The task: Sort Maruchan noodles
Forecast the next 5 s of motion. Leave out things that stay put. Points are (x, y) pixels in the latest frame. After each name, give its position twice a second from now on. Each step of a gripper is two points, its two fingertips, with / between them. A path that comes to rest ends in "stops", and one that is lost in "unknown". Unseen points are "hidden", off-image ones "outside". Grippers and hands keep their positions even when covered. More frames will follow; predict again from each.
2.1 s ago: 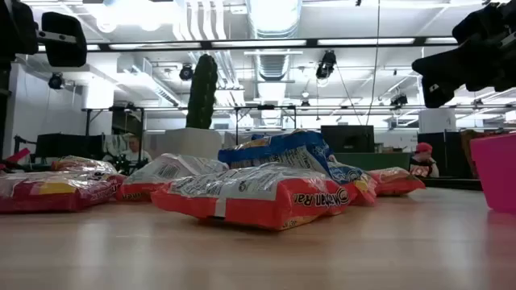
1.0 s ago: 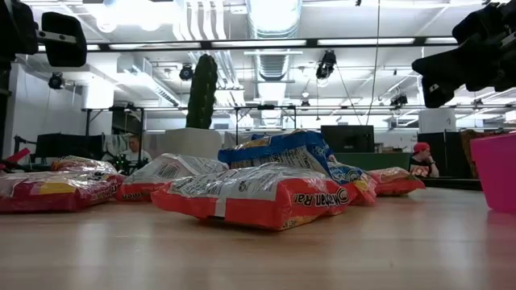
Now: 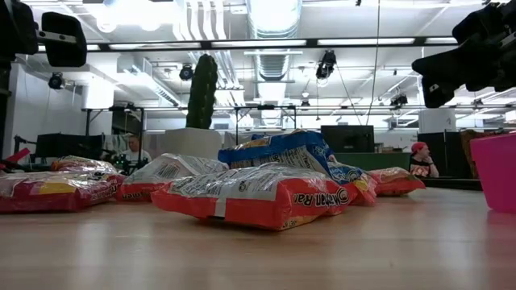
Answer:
robot's left gripper: outside outside outside outside outside outside outside (183, 44)/(182, 42) (191, 63)/(190, 63) (193, 36)/(191, 35) (195, 30)/(193, 29)
robot's right gripper: (413, 82)/(413, 82) (414, 82)/(413, 82) (413, 82)/(413, 82) (414, 82)/(414, 82) (408, 62)/(408, 62) (399, 34)/(399, 34) (370, 45)/(370, 45) (347, 63)/(347, 63) (321, 71)/(321, 71) (299, 72)/(299, 72) (296, 56)/(296, 57)

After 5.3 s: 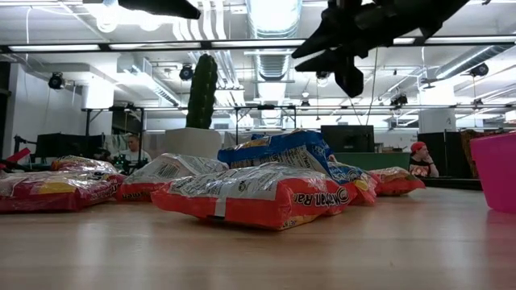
orange ramen packet: (389, 181) (389, 181) (389, 181) (387, 181) (384, 181) (381, 181) (381, 180) (373, 173) (357, 151) (341, 129) (325, 106)
robot's left gripper: (198, 17)/(196, 17) (196, 25)/(195, 25) (195, 28)/(193, 28) stops
robot's right gripper: (292, 58)/(295, 68) (287, 53)/(293, 71) (347, 119)/(361, 131) (400, 155)/(415, 155) (388, 171)/(404, 174) (377, 180)/(388, 184) (382, 182)/(382, 182) (368, 166)/(368, 166) (350, 126)/(350, 126) (338, 102)/(338, 102) (323, 84)/(323, 84)

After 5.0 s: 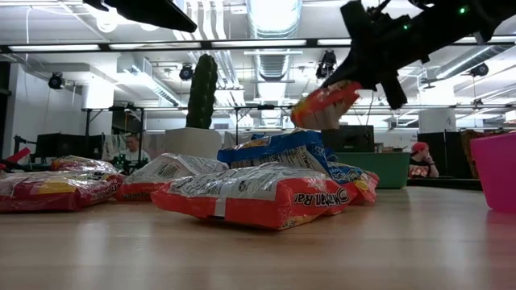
orange ramen packet: (325, 106) (325, 58) (382, 27) (474, 15) (514, 19) (511, 48) (507, 76) (504, 98) (500, 100) (511, 82) (503, 98)
robot's right gripper: (323, 84)/(323, 84) (313, 26)/(313, 26) outside outside outside outside outside outside outside outside outside

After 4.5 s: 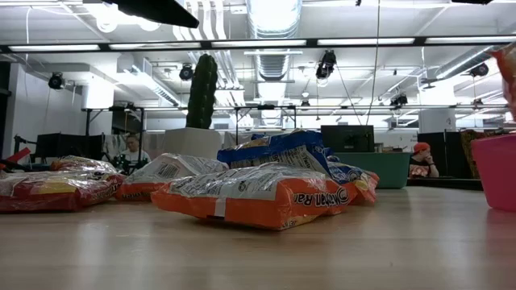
orange ramen packet: (511, 82) (503, 98) (501, 110) (498, 121) (497, 126) (497, 131) (497, 135) hidden hidden hidden hidden
robot's right gripper: outside outside outside outside outside (505, 50)/(505, 50) (482, 91)/(481, 91) (496, 139)/(496, 139) (485, 120)/(485, 120) (377, 74)/(377, 74) (336, 38)/(336, 38)

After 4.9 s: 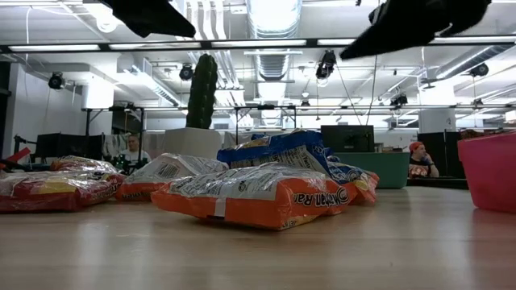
robot's left gripper: (193, 34)/(192, 32) (197, 29)/(197, 26) (203, 16)/(203, 13) (211, 9)/(211, 7) (218, 42)/(219, 41) (220, 52)/(220, 51) (218, 56)/(219, 55) (234, 71)/(235, 71) (276, 114)/(277, 115) (290, 144)/(291, 145) (303, 164)/(305, 166)
robot's right gripper: (341, 52)/(341, 52) (325, 52)/(325, 52) (328, 86)/(328, 86) (332, 129)/(336, 132) (317, 117)/(333, 133) (307, 117)/(322, 137) (310, 162)/(315, 167) (315, 143)/(318, 146) (345, 125)/(354, 135) (340, 154)/(362, 169) (331, 161)/(354, 177)

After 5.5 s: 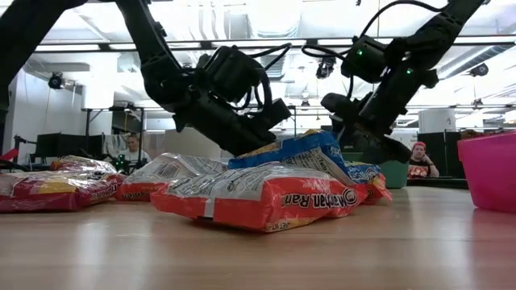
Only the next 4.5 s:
blue ramen packet: hidden hidden hidden hidden (313, 122) (327, 118) (346, 113) (367, 120) (388, 132) (389, 150)
robot's left gripper: (297, 180)/(299, 182) (296, 182)/(298, 184) (296, 182)/(297, 184) (293, 175)/(295, 176) (274, 108)/(275, 108) (237, 41)/(237, 41) (208, 36)/(208, 35) (204, 32)/(205, 31) (207, 39)/(208, 38) (208, 39)/(208, 39)
robot's right gripper: (325, 160)/(347, 175) (306, 172)/(324, 186) (310, 173)/(314, 177) (311, 164)/(311, 164) (313, 121)/(313, 121) (307, 82)/(307, 82) (335, 90)/(335, 90) (372, 118)/(372, 118) (382, 123)/(382, 123) (382, 142)/(382, 142)

